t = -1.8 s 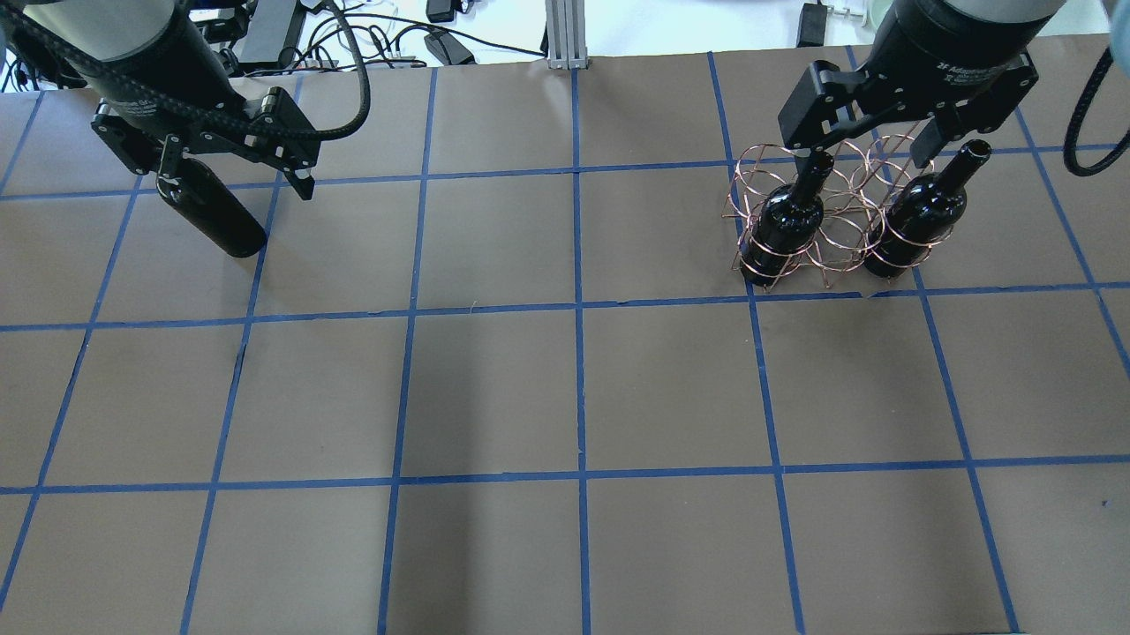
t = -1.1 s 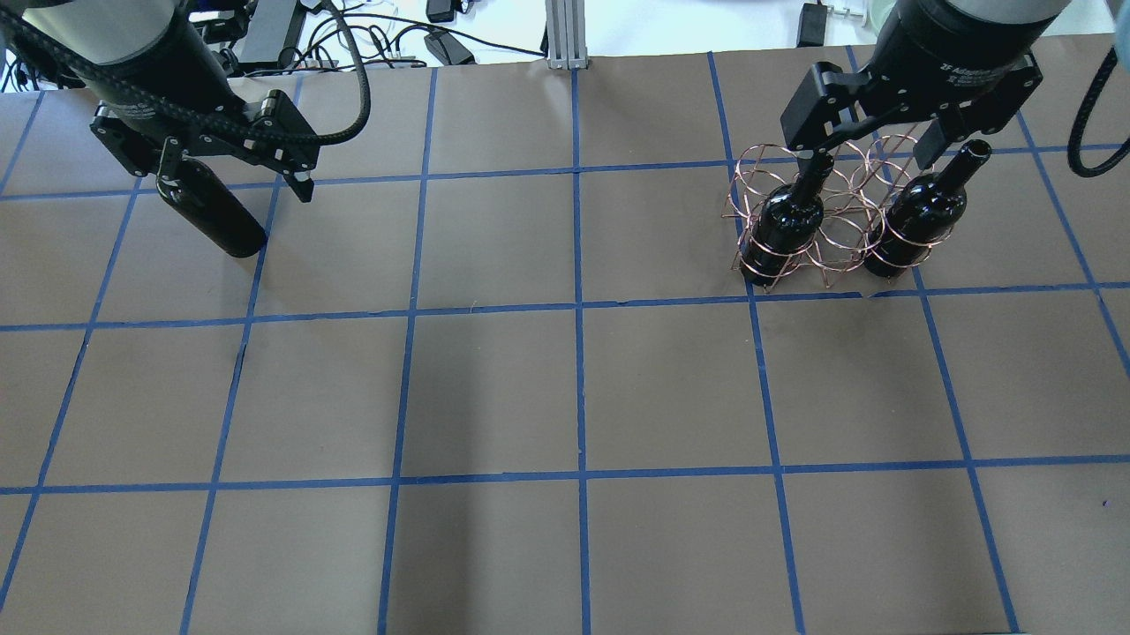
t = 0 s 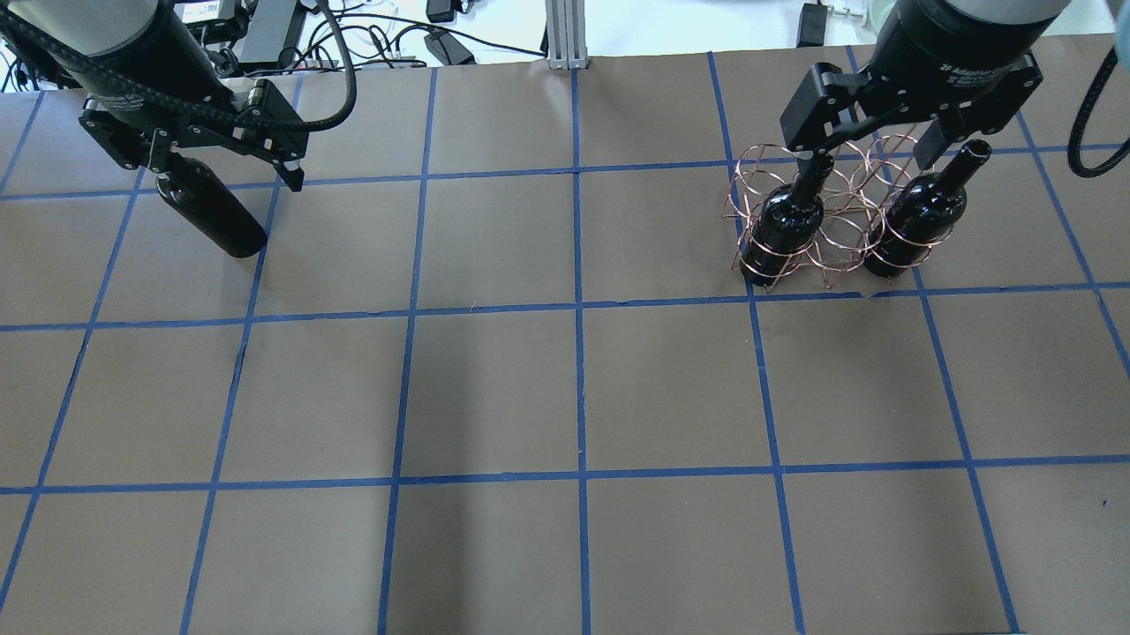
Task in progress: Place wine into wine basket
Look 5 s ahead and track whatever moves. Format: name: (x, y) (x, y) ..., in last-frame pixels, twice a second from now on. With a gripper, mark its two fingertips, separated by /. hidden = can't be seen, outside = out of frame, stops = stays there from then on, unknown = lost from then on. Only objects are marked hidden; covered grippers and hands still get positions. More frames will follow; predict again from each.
dark wine bottle: (208, 203) (208, 203) (208, 203) (208, 203) (208, 203) (208, 203) (208, 203) (208, 203) (210, 201) (225, 188) (240, 175)
robot's left gripper: (201, 190)/(296, 185) (172, 186)/(268, 181) (118, 156)/(210, 150) (75, 123)/(157, 114) (105, 123)/(178, 115) (119, 137)/(186, 129) (126, 148)/(178, 141) (129, 151)/(179, 144) (146, 157)/(172, 153) (146, 156)/(169, 152) (171, 132)/(196, 129)

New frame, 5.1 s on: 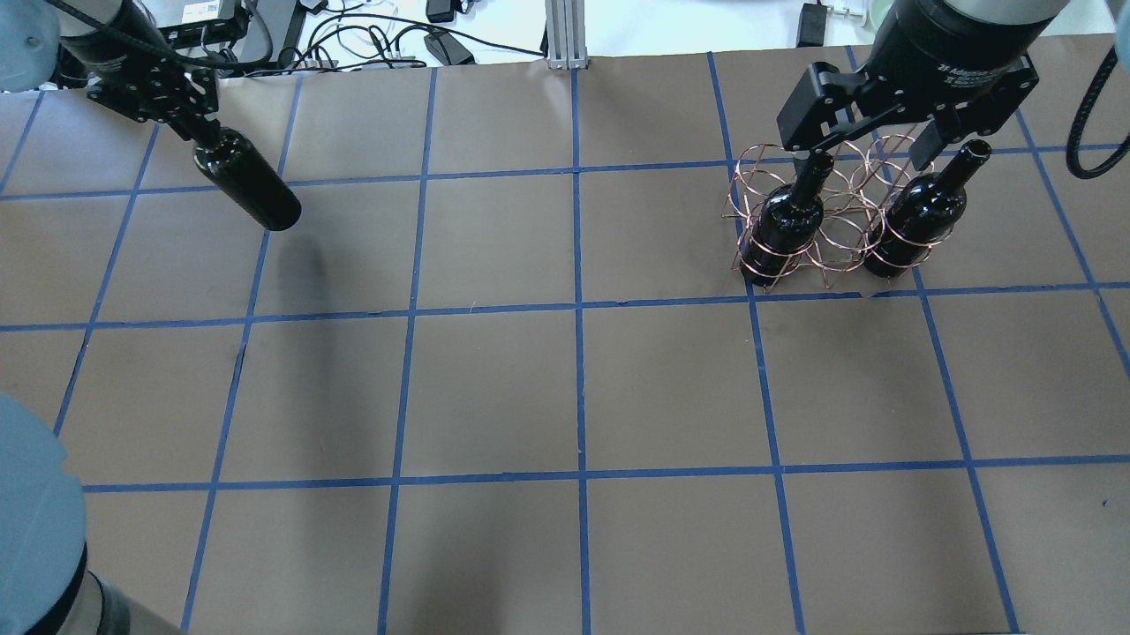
dark wine bottle: (242, 173) (363, 203) (458, 239) (496, 287) (523, 322) (528, 332) (529, 343) (531, 344) stops
robot's left gripper: (187, 128)/(212, 125) (332, 148)/(358, 144) (437, 210)/(464, 207) (479, 266)/(506, 265) (499, 286)/(526, 286) (505, 292)/(532, 292) (504, 307)/(531, 307) (506, 307)/(533, 307) (503, 303)/(543, 303) (471, 255)/(554, 252) (381, 183)/(466, 167)

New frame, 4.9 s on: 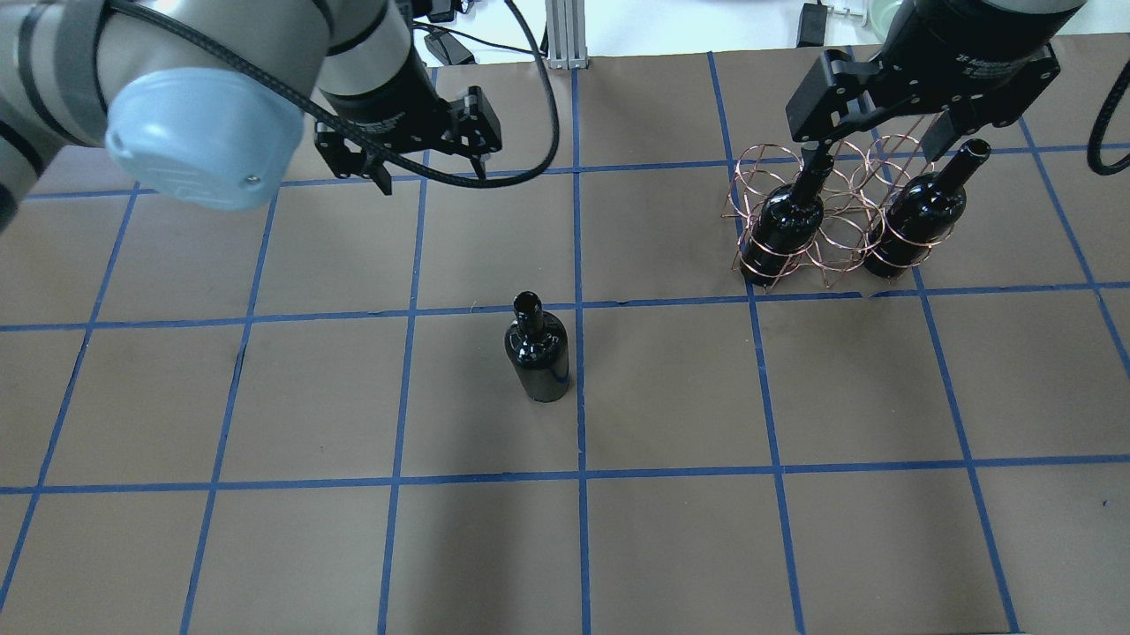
dark wine bottle: (537, 349) (537, 349) (537, 349) (537, 349) (537, 349) (537, 349) (538, 349) (545, 331) (590, 301) (695, 273) (812, 246)
robot's left gripper: (399, 190)/(484, 176) (255, 153)/(338, 129) (192, 154)/(277, 126) (174, 187)/(265, 159) (170, 205)/(262, 178) (171, 192)/(261, 165) (173, 187)/(262, 160) (181, 195)/(268, 169) (180, 187)/(268, 162) (182, 183)/(272, 160) (185, 185)/(276, 166)
robot's right gripper: (811, 159)/(923, 152) (767, 155)/(879, 152) (622, 175)/(727, 183) (528, 234)/(625, 239) (496, 274)/(581, 279) (499, 305)/(578, 309) (513, 324)/(559, 326) (518, 313)/(546, 315) (561, 270)/(591, 272) (690, 233)/(722, 232) (813, 203)/(846, 197)

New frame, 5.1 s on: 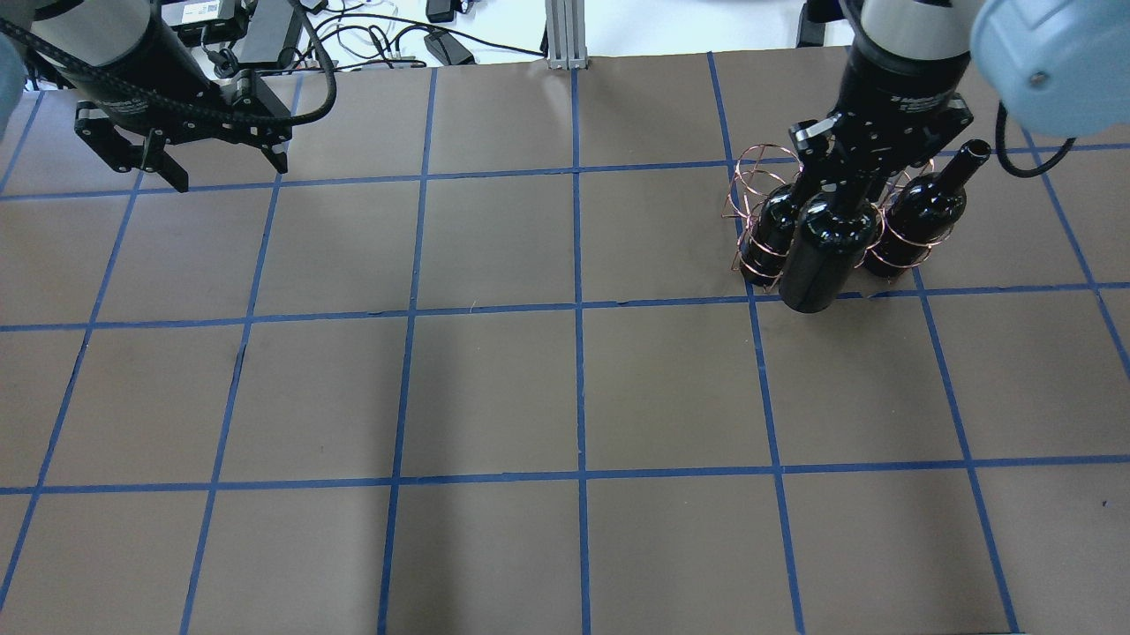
dark wine bottle: (830, 242) (907, 215) (901, 168) (887, 169) (876, 177) (864, 196) (855, 214) stops
robot's left gripper: (189, 183)/(280, 166) (220, 173)/(316, 172) (240, 184)/(335, 181) (238, 198)/(333, 193) (238, 201)/(334, 196) (235, 200)/(331, 195) (236, 201)/(332, 196) stops
robot's right gripper: (833, 201)/(866, 195) (930, 172)/(963, 166) (923, 106)/(956, 101) (910, 109)/(941, 104) (898, 124)/(928, 120) (881, 145)/(909, 141) (877, 152)/(905, 147) (872, 126)/(958, 111) (877, 129)/(981, 111) (759, 177)/(862, 160) (755, 185)/(858, 172)

